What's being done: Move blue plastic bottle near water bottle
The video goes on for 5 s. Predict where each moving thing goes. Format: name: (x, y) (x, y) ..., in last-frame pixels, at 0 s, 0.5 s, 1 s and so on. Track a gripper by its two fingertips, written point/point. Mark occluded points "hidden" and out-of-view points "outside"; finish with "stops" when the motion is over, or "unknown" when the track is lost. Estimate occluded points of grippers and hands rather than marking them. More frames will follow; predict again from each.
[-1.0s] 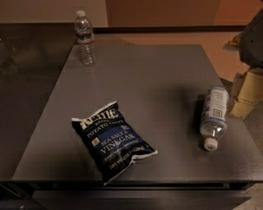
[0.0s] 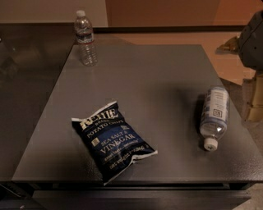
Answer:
blue-labeled plastic bottle: (215, 116) (215, 116) (215, 116) (215, 116) (215, 116) (215, 116) (215, 116) (215, 116) (208, 109) (188, 97) (168, 86)
robot gripper: (216, 52)/(247, 124) (210, 57)/(255, 124) (203, 62)/(261, 125) (197, 77)/(261, 130) (193, 87)/(261, 134) (193, 89)/(259, 130) (195, 98)/(252, 129) (201, 106)/(233, 122) (199, 99)/(225, 115) (182, 88)/(203, 104) (164, 76)/(181, 92)

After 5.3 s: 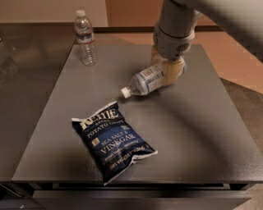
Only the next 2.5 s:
blue-labeled plastic bottle: (155, 78) (145, 72) (135, 66) (126, 62) (119, 63) (111, 60)
robot gripper: (152, 69)/(167, 85) (144, 64)/(157, 79) (135, 58)/(146, 73) (127, 55)/(137, 69) (121, 56)/(130, 70) (113, 54)/(122, 68)

